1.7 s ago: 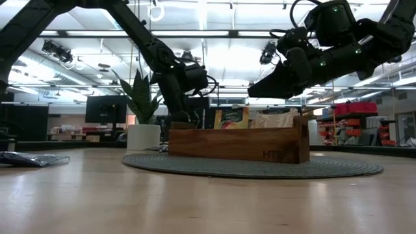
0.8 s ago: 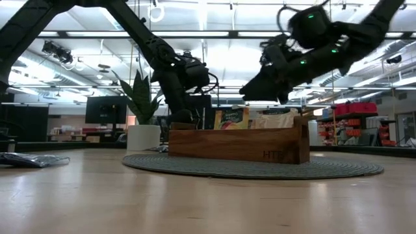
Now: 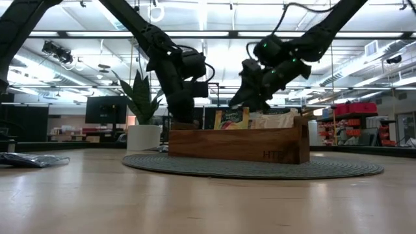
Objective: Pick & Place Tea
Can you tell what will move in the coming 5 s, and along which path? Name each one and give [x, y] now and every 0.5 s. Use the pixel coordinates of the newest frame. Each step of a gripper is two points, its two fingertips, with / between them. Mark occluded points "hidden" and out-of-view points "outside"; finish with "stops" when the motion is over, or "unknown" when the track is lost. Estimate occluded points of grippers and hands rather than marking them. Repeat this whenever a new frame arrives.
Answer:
blue tea packet: [159, 149] [159, 149] [159, 149] [159, 149] [159, 149] [159, 149] [159, 149] [159, 149] [159, 149] [159, 149] [149, 149]
robot's left gripper: [194, 134]/[194, 133] [207, 97]/[207, 93] [188, 79]/[188, 76] [182, 87]/[182, 83] [181, 89]/[181, 85] [177, 92]/[179, 90] [187, 111]/[187, 111] [193, 137]/[193, 137] [195, 145]/[195, 145] [181, 154]/[181, 154] [158, 157]/[157, 157]
robot's right gripper: [229, 107]/[233, 115] [223, 124]/[228, 133] [220, 133]/[225, 141] [219, 135]/[225, 143] [216, 129]/[216, 130] [220, 125]/[220, 125] [242, 104]/[242, 104] [248, 104]/[248, 104] stops

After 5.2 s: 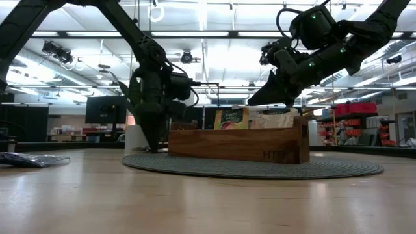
yellow tea packet: [165, 151] [158, 151] [144, 151] [140, 151] [140, 151] [140, 151] [140, 151] [140, 151] [141, 151] [142, 149] [135, 147]
robot's left gripper: [148, 157]/[148, 157] [143, 159]/[143, 159] [128, 158]/[128, 158] [135, 141]/[135, 141] [133, 126]/[133, 126] [125, 139]/[121, 146] [130, 140]/[124, 151] [135, 150]/[128, 159] [132, 158]/[130, 160] [130, 158]/[130, 158] [126, 141]/[126, 141]
robot's right gripper: [248, 103]/[248, 103] [248, 103]/[248, 103] [248, 102]/[248, 102] [248, 101]/[248, 101] [249, 99]/[249, 99] [251, 99]/[251, 99] [252, 100]/[252, 100] [253, 101]/[253, 101] [253, 99]/[253, 99] [254, 98]/[254, 98] [249, 88]/[249, 89]

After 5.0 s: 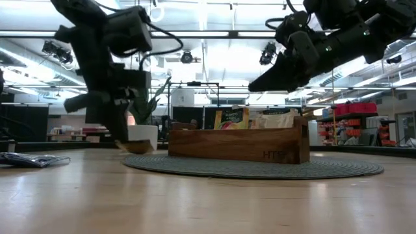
yellow tea packet: [135, 147] [136, 140] [133, 141] [135, 138] [136, 136] [134, 153] [134, 153] [132, 153] [134, 152] [138, 151] [138, 147]
robot's left gripper: [126, 141]/[126, 141] [127, 127]/[127, 127] [125, 127]/[125, 127] [125, 125]/[125, 125] [129, 115]/[129, 115] [130, 115]/[130, 115] [122, 133]/[114, 135] [119, 159]/[103, 166] [122, 159]/[114, 162] [119, 160]/[119, 160] [123, 143]/[123, 143]
robot's right gripper: [249, 88]/[249, 89] [234, 65]/[233, 68] [194, 76]/[195, 76] [165, 97]/[167, 95] [156, 112]/[159, 109] [152, 123]/[155, 119] [162, 139]/[164, 134] [162, 138]/[165, 133] [161, 138]/[164, 133] [162, 138]/[164, 133] [159, 134]/[160, 128]

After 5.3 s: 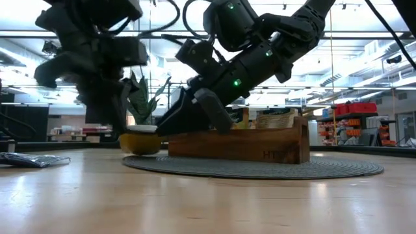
yellow tea packet: [140, 142] [144, 139] [149, 133] [164, 112] [193, 94] [216, 85] [228, 99] [233, 117] [228, 128] [229, 132] [232, 134]
robot's left gripper: [124, 133]/[124, 133] [129, 123]/[129, 123] [133, 120]/[133, 120] [148, 94]/[143, 94] [148, 64]/[145, 63] [135, 63]/[132, 62] [133, 63]/[131, 62] [134, 59]/[132, 58] stops
robot's right gripper: [157, 132]/[158, 125] [154, 128]/[155, 122] [158, 128]/[158, 127] [174, 96]/[174, 96] [201, 70]/[201, 70] [224, 75]/[224, 75] [231, 83]/[231, 83] [238, 102]/[238, 102] [236, 114]/[236, 114] [236, 119]/[238, 119] [237, 84]/[240, 85]

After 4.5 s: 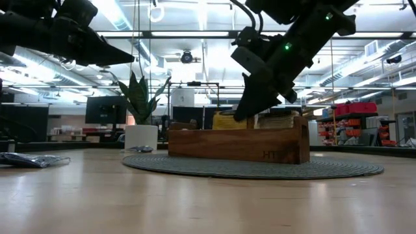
yellow tea packet: [229, 132] [232, 134] [235, 136] stops
robot's left gripper: [134, 58]/[132, 58] [134, 59]/[132, 58] [134, 61]/[132, 60] [134, 62]/[132, 61] [133, 66]/[131, 65] [133, 67]/[131, 66] [132, 67]/[131, 66] [132, 67]/[131, 66] [132, 69]/[131, 68] [132, 69]/[130, 68] [135, 59]/[134, 55]
robot's right gripper: [236, 119]/[238, 119] [237, 84]/[240, 85] [272, 84]/[274, 86] [296, 113]/[298, 113] [302, 129]/[304, 124] [302, 149]/[302, 140] [296, 151]/[296, 141] [290, 151]/[290, 141] [291, 153]/[291, 147] [292, 149]/[293, 149] [287, 122]/[287, 122]

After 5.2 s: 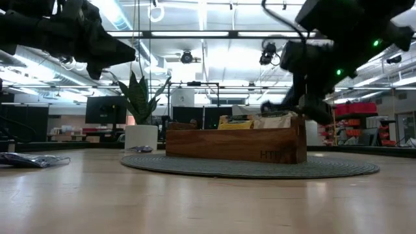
dark gray tea packet: [272, 111] [254, 71] [236, 50] [223, 44] [211, 42] [200, 39] [194, 37] [190, 36] [191, 47] [184, 62] [180, 69]
robot's left gripper: [135, 57]/[135, 52] [136, 53]/[136, 44] [138, 56]/[138, 35] [162, 54]/[164, 33] [180, 48]/[182, 25] [179, 54]/[182, 32] [179, 53]/[181, 32] [180, 46]/[180, 39] [180, 43]/[180, 42] [175, 55]/[175, 55] [172, 63]/[172, 63]
robot's right gripper: [281, 107]/[281, 107] [267, 66]/[267, 66] [254, 46]/[254, 46] [242, 43]/[242, 43] [222, 46]/[222, 46] [221, 37]/[221, 37] [213, 39]/[213, 39] [207, 34]/[207, 34] [213, 41]/[213, 38] [223, 33]/[223, 27] [219, 19]/[219, 20]

